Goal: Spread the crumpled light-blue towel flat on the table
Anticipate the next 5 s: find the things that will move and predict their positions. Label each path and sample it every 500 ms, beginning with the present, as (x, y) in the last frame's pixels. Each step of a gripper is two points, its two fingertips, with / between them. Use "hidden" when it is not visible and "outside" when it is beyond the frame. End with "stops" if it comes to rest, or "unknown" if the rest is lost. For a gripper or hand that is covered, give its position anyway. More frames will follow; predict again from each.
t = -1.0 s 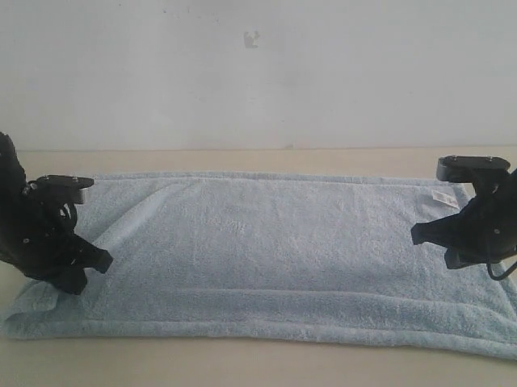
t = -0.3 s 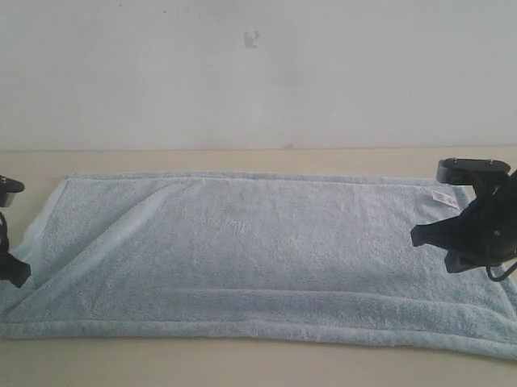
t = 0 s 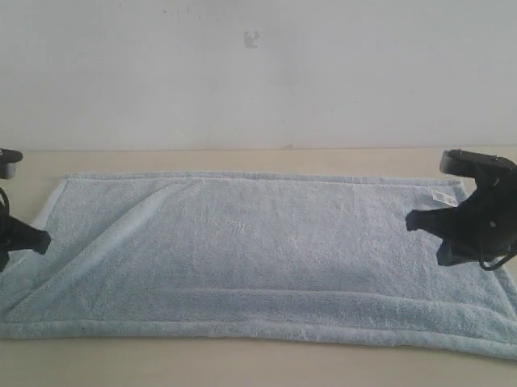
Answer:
light-blue towel: (263, 257) (263, 257) (263, 257) (266, 264) stops
robot's left gripper: outside (79, 300)/(82, 299) (107, 274)/(109, 274) (62, 247)/(65, 247) (87, 219)/(90, 218) (95, 209)/(98, 209) (97, 219)/(100, 220) (98, 220)/(100, 220) (97, 219)/(99, 219) (46, 172)/(49, 171) outside
robot's right gripper: (443, 262)/(443, 262) (490, 288)/(490, 288) (488, 345)/(489, 345) outside (507, 244)/(507, 244) (486, 192)/(486, 192) (474, 209)/(474, 209) (471, 205)/(471, 205) (469, 202)/(470, 202) (480, 159)/(480, 159) outside

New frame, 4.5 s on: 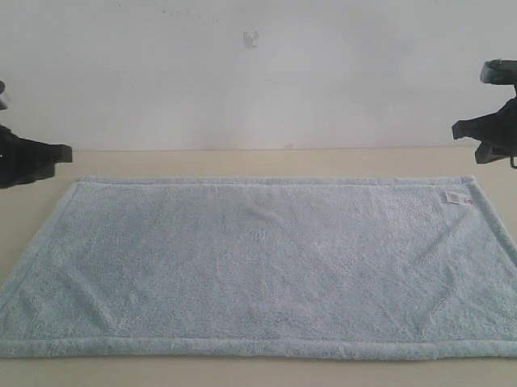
robot's left gripper: (46, 172)/(49, 171) outside outside stops
robot's right gripper: (480, 159)/(480, 159) outside outside outside outside outside outside stops

